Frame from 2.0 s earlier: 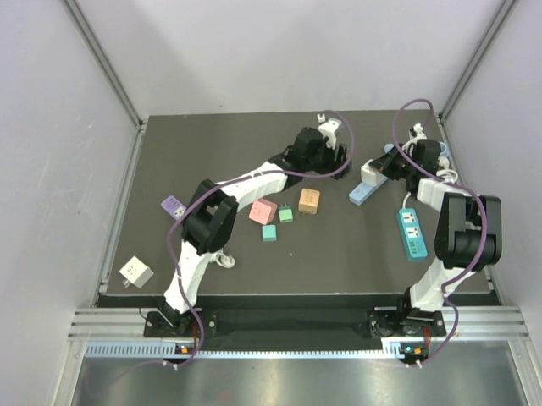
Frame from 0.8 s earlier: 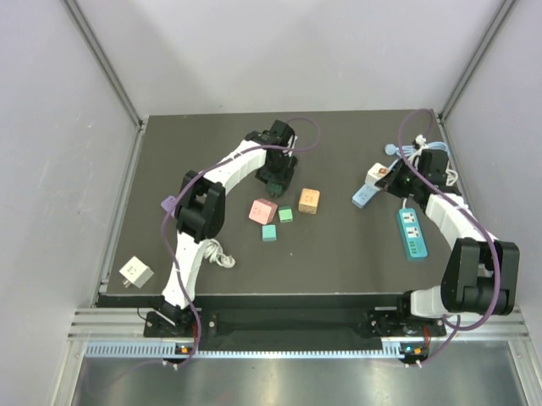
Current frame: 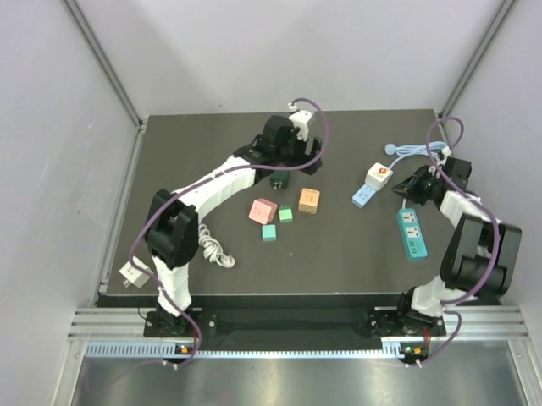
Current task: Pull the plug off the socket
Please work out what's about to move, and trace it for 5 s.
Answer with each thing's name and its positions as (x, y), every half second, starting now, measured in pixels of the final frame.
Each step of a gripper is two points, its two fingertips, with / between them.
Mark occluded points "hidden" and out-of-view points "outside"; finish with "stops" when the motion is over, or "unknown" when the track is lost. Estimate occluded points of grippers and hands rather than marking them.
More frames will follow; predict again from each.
robot's left gripper: (299, 155)/(321, 165) (361, 167)/(381, 186) (363, 163)/(383, 180) (371, 166)/(390, 182) (376, 166)/(390, 177) (376, 166)/(390, 177) (373, 163)/(388, 171) (370, 164)/(384, 170) (369, 165)/(383, 169) (368, 167)/(383, 171) (364, 168)/(378, 170)
robot's right gripper: (394, 188)/(395, 190) (397, 168)/(400, 171) (392, 172)/(396, 176) (390, 172)/(393, 176) (387, 173)/(391, 177) (387, 174)/(390, 177) (386, 171)/(390, 174) (383, 169)/(390, 178) (385, 174)/(386, 176) stops

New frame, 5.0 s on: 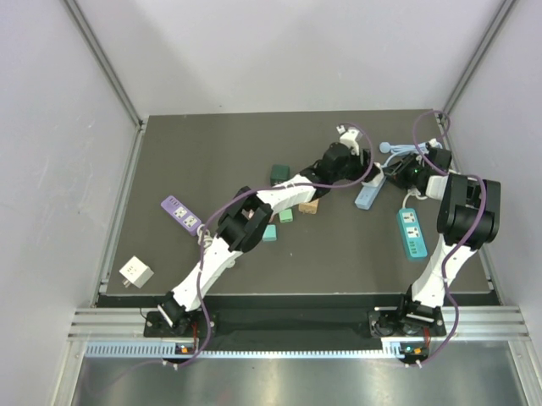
white cube plug: (373, 174) (368, 175) (368, 175) (365, 177) (368, 177) (373, 175) (351, 171) (315, 170) hidden hidden (309, 181)
robot's left gripper: (364, 168)/(379, 171) (362, 169)/(378, 175) (361, 170)/(377, 174) (356, 170)/(370, 171) (356, 170)/(371, 172) (363, 164)/(379, 169) (343, 161)/(358, 168) (307, 156)/(321, 168) (297, 162)/(308, 175) (298, 163)/(315, 183) (301, 157)/(324, 174)

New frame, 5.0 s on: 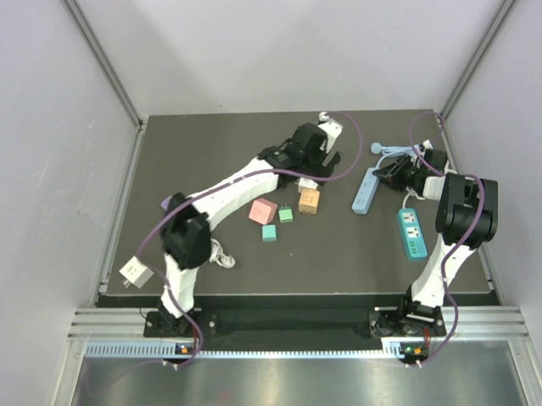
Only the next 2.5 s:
light blue power strip: (366, 191) (370, 184) (380, 167) (384, 163) stops
robot's left gripper: (300, 156)/(325, 173) (293, 191)/(318, 204) (288, 207)/(311, 218) (286, 207)/(309, 217) (273, 216)/(297, 222) (249, 237)/(271, 238)
robot's right gripper: (376, 175)/(378, 178) (380, 168)/(383, 171) (392, 149)/(394, 152) (393, 145)/(405, 157) (398, 150)/(422, 164) (324, 223)/(350, 225)

